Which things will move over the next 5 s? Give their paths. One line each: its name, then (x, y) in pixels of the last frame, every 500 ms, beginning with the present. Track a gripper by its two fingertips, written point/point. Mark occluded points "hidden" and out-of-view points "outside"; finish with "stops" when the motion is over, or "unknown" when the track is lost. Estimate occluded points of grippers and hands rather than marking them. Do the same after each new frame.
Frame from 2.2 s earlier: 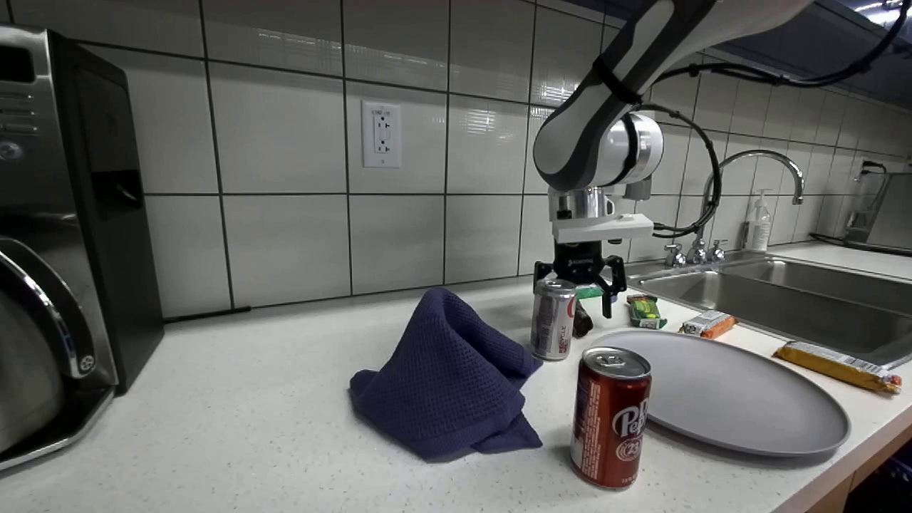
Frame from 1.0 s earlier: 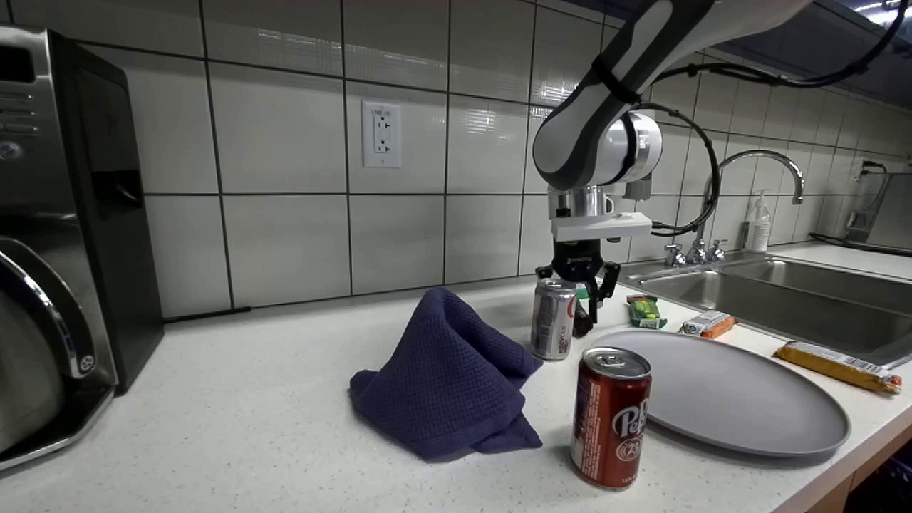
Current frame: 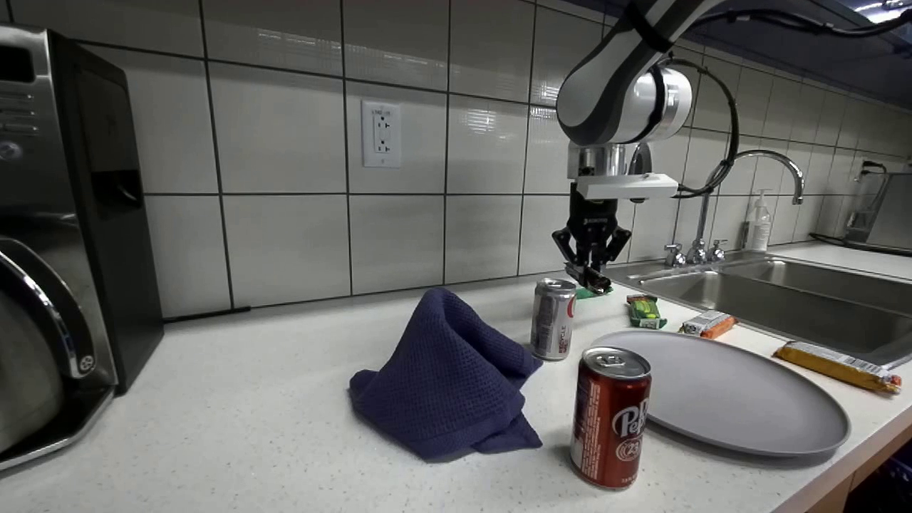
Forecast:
dark brown snack bar: (589, 278) (598, 280) (608, 284) (616, 295) (626, 311) (642, 340) (659, 370) (670, 390) stops
gripper: (593, 286)/(584, 287) (604, 284)/(595, 284) (614, 291)/(605, 292) (620, 303)/(611, 304) (631, 318)/(622, 320) (643, 341)/(634, 344) (660, 365)/(651, 369) (671, 365)/(647, 375) (676, 330)/(627, 345) (675, 309)/(621, 318) (680, 304)/(622, 307)

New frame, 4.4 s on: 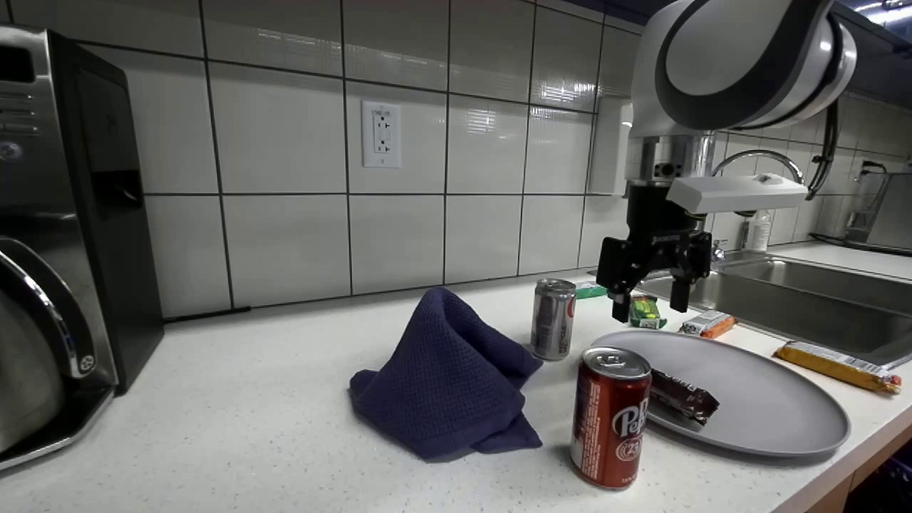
gripper: (675, 311)/(622, 321) (678, 304)/(621, 309) (688, 300)/(628, 302) (691, 294)/(632, 294) (692, 285)/(635, 284) (689, 291)/(633, 291) (688, 297)/(632, 297) (674, 307)/(620, 306) (663, 310)/(612, 309) (666, 309)/(615, 307) (667, 311)/(623, 309)

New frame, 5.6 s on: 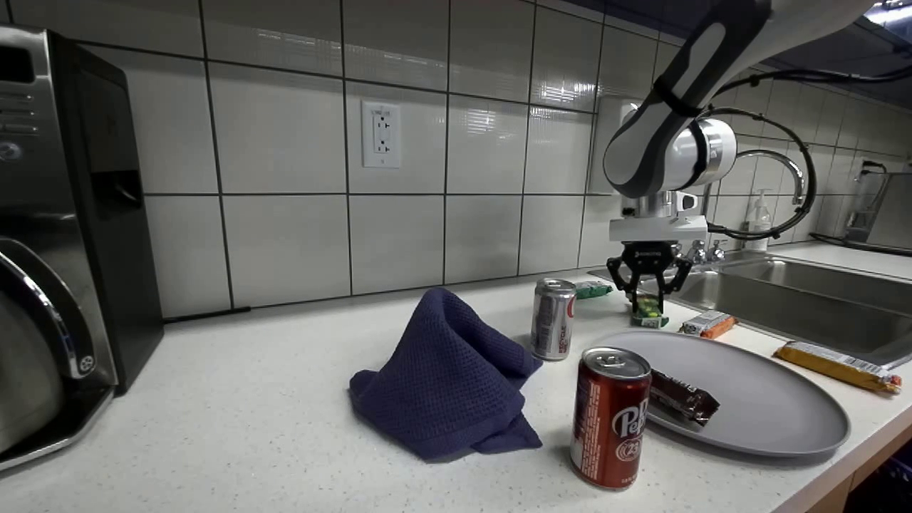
green and yellow granola bar: (647, 311) (650, 301) (650, 299) (646, 306) (646, 312) (650, 313) (655, 323) (656, 338) (652, 359) stops
gripper: (660, 312)/(637, 312) (662, 303)/(639, 302) (660, 301)/(636, 300) (656, 308)/(632, 307) (659, 314)/(635, 314) (660, 314)/(636, 314) (664, 325)/(639, 326) (665, 340)/(640, 342) (673, 343)/(637, 347) (682, 333)/(627, 339) (665, 316)/(609, 317)

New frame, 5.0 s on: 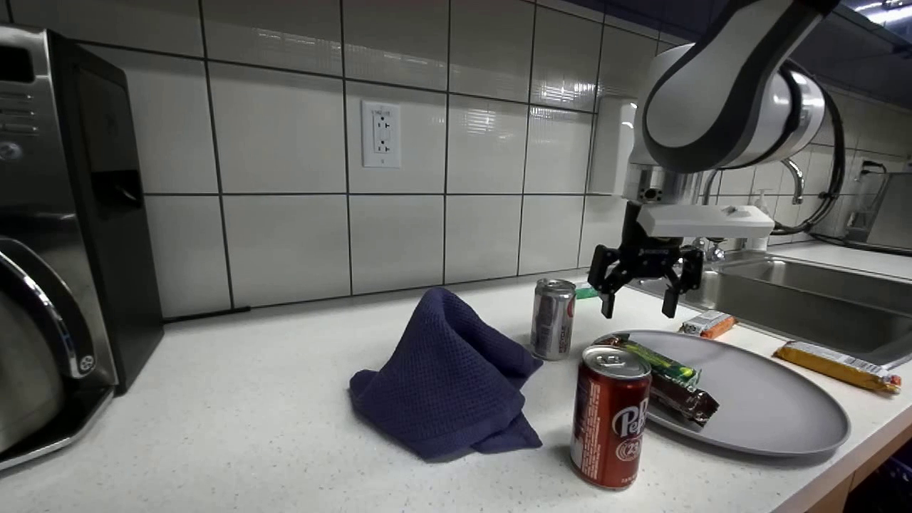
gripper: (665, 316)/(609, 317) (645, 303)/(590, 301) (629, 298)/(578, 297) (630, 301)/(579, 299) (627, 300)/(577, 295) (614, 297)/(569, 291) (606, 289)/(565, 282) (604, 291)/(566, 283) (601, 293)/(566, 285) (599, 294)/(565, 286) (592, 296)/(569, 291)

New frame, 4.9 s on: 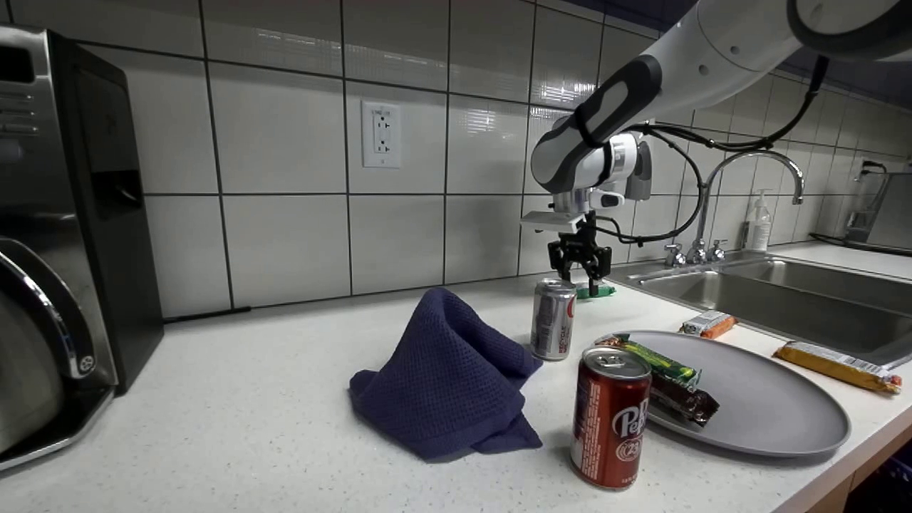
green and silver snack bar: (587, 289) (587, 289) (596, 289) (606, 289) (616, 289) (614, 298) (623, 285) (637, 275) (649, 277) (649, 292) (649, 308)
gripper: (594, 296)/(568, 290) (588, 296)/(574, 293) (594, 295)/(579, 292) (616, 278)/(600, 275) (620, 296)/(604, 293) (620, 306)/(602, 302) (628, 291)/(609, 287) (645, 280)/(624, 276) (662, 282)/(638, 278) (660, 299)/(635, 296) (661, 314)/(635, 313)

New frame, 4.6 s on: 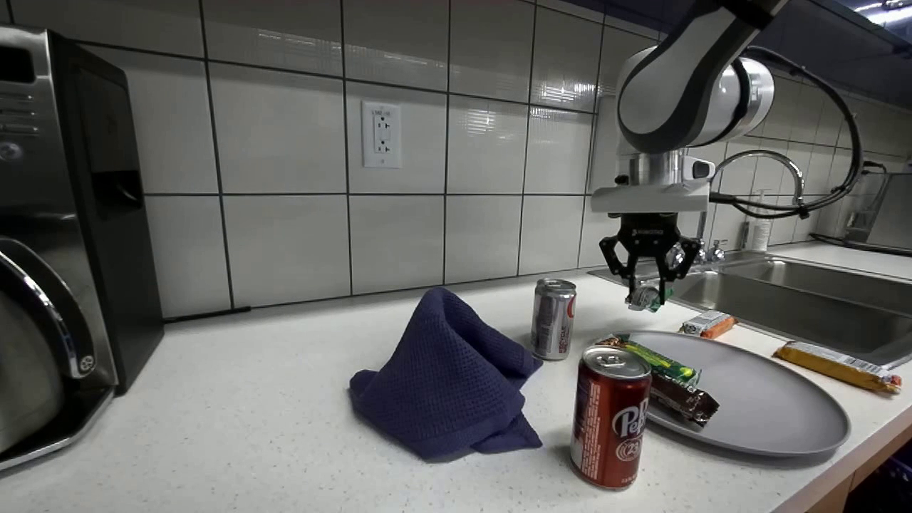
green and silver snack bar: (648, 296) (650, 311) (650, 322) (661, 336) (671, 347) stops
gripper: (660, 303)/(634, 300) (662, 317)/(635, 316) (664, 326)/(636, 325) (670, 338)/(641, 337) (686, 335)/(628, 335) (692, 320)/(627, 318) (700, 306)/(639, 303) (696, 312)/(643, 306) (696, 312)/(643, 305) (703, 310)/(651, 303) (715, 308)/(663, 300)

